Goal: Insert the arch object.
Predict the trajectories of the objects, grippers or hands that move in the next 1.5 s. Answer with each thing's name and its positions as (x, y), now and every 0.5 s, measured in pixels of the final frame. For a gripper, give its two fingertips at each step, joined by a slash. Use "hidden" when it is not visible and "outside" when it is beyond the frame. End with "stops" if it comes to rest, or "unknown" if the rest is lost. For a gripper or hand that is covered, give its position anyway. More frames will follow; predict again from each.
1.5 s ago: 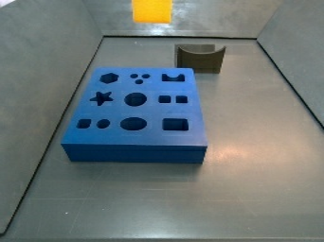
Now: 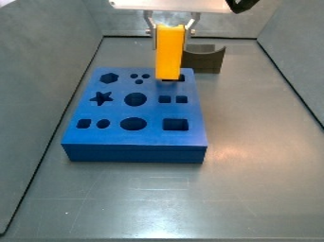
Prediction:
yellow arch block: (169, 52) (174, 55) (175, 55) (176, 63)
robot gripper: (154, 49)/(184, 50) (160, 52)/(189, 53) (161, 52)/(190, 54) (163, 62)/(191, 63)

